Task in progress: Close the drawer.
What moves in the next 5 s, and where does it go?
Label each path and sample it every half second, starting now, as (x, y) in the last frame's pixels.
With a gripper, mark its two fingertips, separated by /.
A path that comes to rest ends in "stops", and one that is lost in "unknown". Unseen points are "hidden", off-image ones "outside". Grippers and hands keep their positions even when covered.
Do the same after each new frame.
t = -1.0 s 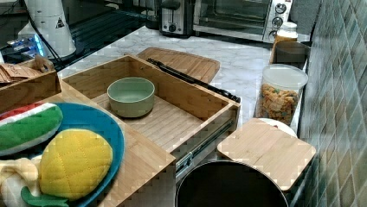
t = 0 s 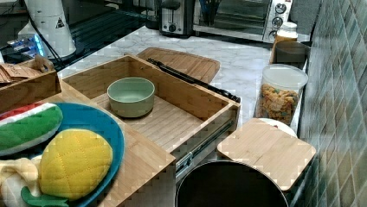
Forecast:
wooden drawer with black handle: (153, 103) (153, 103) (153, 103) (152, 104) (149, 105) (146, 107) (133, 114) (107, 130) (88, 141) (82, 144) (80, 145)
light green bowl: (131, 97) (131, 97) (131, 97) (130, 97) (127, 99) (123, 100) (111, 106) hidden hidden hidden hidden
black robot gripper: outside outside outside (200, 85)/(203, 86) (194, 84)/(197, 86) (188, 84)/(191, 86) (177, 89)/(181, 91) (153, 103)/(157, 105) (137, 113)/(141, 115) (133, 118)/(137, 120) (132, 119)/(136, 122)

